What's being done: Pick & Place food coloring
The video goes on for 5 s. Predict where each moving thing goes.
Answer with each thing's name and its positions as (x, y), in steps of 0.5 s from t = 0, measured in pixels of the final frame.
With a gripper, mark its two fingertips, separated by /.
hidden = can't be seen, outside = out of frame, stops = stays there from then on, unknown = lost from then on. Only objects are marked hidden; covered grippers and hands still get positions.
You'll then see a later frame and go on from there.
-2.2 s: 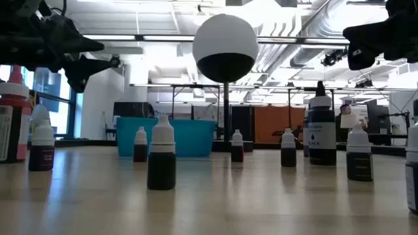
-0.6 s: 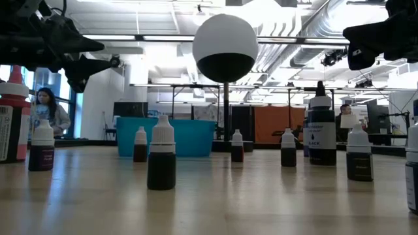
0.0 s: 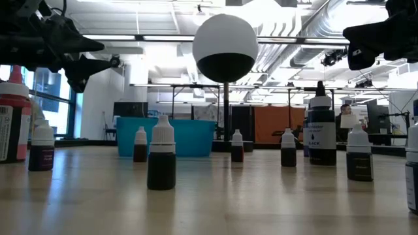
robot's left gripper: (110, 66)/(103, 50) (110, 66)/(103, 50) (111, 66)/(105, 51) (112, 68)/(106, 53) (111, 50)/(101, 32) (111, 32)/(102, 17) (116, 25)/(109, 10) (118, 39)/(114, 26) (116, 57)/(113, 46) (114, 65)/(111, 55) (114, 65)/(111, 55)
robot's right gripper: (345, 33)/(345, 33) (345, 33)/(345, 33) (345, 33)/(345, 33) (344, 30)/(344, 30) (334, 33)/(334, 33) (333, 22)/(333, 22) (319, 57)/(319, 57) (318, 64)/(318, 64) (318, 65)/(318, 65) (319, 70)/(318, 71) (318, 56)/(315, 61)

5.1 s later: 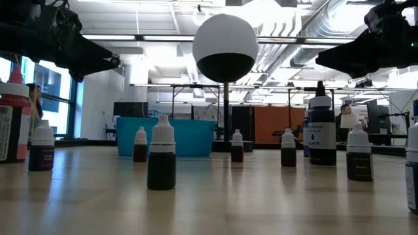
large purple food coloring bottle: (312, 130) (312, 130) (312, 130) (312, 130) (312, 130) (305, 121) (275, 77) (219, 71) (198, 106) (202, 129) (202, 129)
blue plastic bin: (165, 137) (165, 137) (165, 137) (165, 137) (165, 137) (165, 137) (165, 137) (165, 137) (169, 137) (174, 137) (174, 137)
robot's left gripper: (114, 65)/(111, 55) (114, 65)/(111, 55) (114, 65)/(111, 55) (114, 65)/(111, 55) (114, 65)/(111, 55) (114, 65)/(111, 55) (115, 64)/(112, 55) (117, 51)/(116, 40) stops
robot's right gripper: (318, 58)/(315, 62) (306, 52)/(305, 56) (296, 85)/(297, 85) (295, 105)/(297, 105) (295, 111)/(297, 112) (292, 105)/(293, 105) (273, 39)/(274, 40) (200, 49)/(201, 50) (184, 90)/(186, 91) (191, 107)/(194, 108) (181, 88)/(185, 89)

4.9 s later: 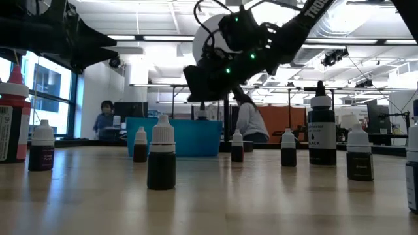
large red food coloring bottle: (12, 119) (12, 119) (12, 119) (12, 119) (12, 119) (35, 99) (73, 66) (110, 47) (143, 85) (176, 124) (179, 128)
robot's left gripper: (117, 53)/(116, 43) (115, 59)/(111, 48) (80, 27)/(51, 6) (59, 45)/(21, 25) (51, 66)/(20, 54) (40, 99)/(10, 90) (71, 71)/(57, 65) (129, 29)/(125, 23) (176, 79)/(179, 76) (185, 108)/(188, 106) (187, 116)/(190, 115)
robot's right gripper: (186, 98)/(189, 98) (192, 20)/(194, 21) (253, 34)/(253, 34) (276, 40)/(276, 41) (272, 26)/(272, 26) (273, 22)/(273, 23) (272, 25)/(272, 25) (271, 30)/(271, 30) stops

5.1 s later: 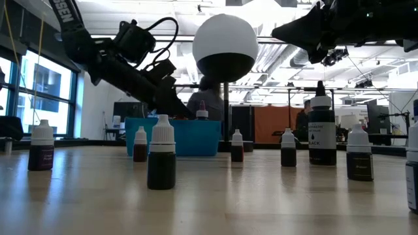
large black food coloring bottle: (322, 127) (322, 127) (322, 127) (322, 127) (319, 123) (292, 95) (230, 78) (200, 106) hidden hidden hidden
robot's left gripper: (187, 116)/(190, 115) (195, 104)/(201, 102) (185, 64)/(188, 58) (180, 52)/(181, 44) (180, 52)/(181, 44) (181, 50)/(181, 42) (181, 49)/(182, 41) (180, 51)/(181, 43) (179, 54)/(180, 46) (158, 89)/(156, 83) (154, 104)/(151, 103)
robot's right gripper: (271, 33)/(271, 33) (269, 35)/(269, 35) (272, 37)/(269, 43) (288, 78)/(280, 85) (288, 113)/(281, 116) (262, 71)/(261, 74) (197, 36)/(200, 39) (177, 90)/(181, 90) (178, 93)/(182, 93) (179, 72)/(181, 72) (187, 78)/(191, 79)

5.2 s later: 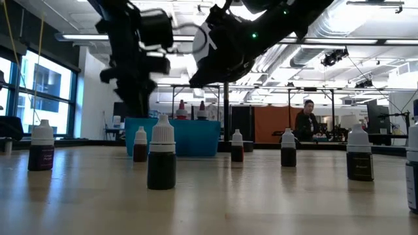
large black food coloring bottle: hidden hidden hidden hidden hidden (165, 110) (177, 91) (188, 85) (184, 87) (153, 101) (144, 111)
blue plastic bin: (172, 137) (172, 137) (169, 137) (160, 137) stops
robot's left gripper: (145, 121)/(140, 121) (152, 131)/(148, 133) (154, 136)/(144, 139) (150, 152)/(140, 154) (152, 144)/(147, 146) (148, 115)/(144, 114) (160, 96)/(154, 93) (169, 84)/(163, 83) (171, 87)/(166, 87) (144, 92)/(136, 95) (141, 101)/(132, 103)
robot's right gripper: (190, 83)/(194, 84) (194, 89)/(197, 90) (194, 89)/(197, 90) (194, 89)/(197, 90) (194, 89)/(197, 90) (193, 88)/(196, 88) (184, 70)/(186, 73) (192, 80)/(195, 81) (197, 58)/(200, 59) (214, 34)/(217, 37) (216, 37)/(217, 40)

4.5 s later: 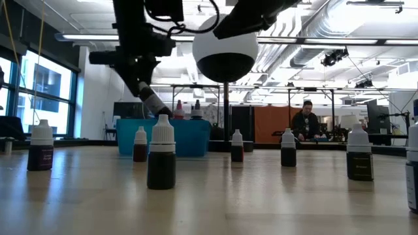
large black food coloring bottle: (153, 101) (144, 111) (140, 125) (146, 129) stops
robot's left gripper: (144, 92)/(136, 95) (141, 101)/(132, 103) (142, 113)/(132, 114) (149, 109)/(134, 110) (151, 85)/(137, 88) (135, 47)/(127, 47) (141, 38)/(140, 31) (141, 56)/(139, 50) stops
robot's right gripper: (214, 34)/(217, 37) (216, 37)/(217, 40) (219, 40)/(219, 43) (222, 44)/(222, 47) (222, 44)/(222, 47) (228, 41)/(227, 45) outside/(343, 3) outside outside outside/(403, 72) outside

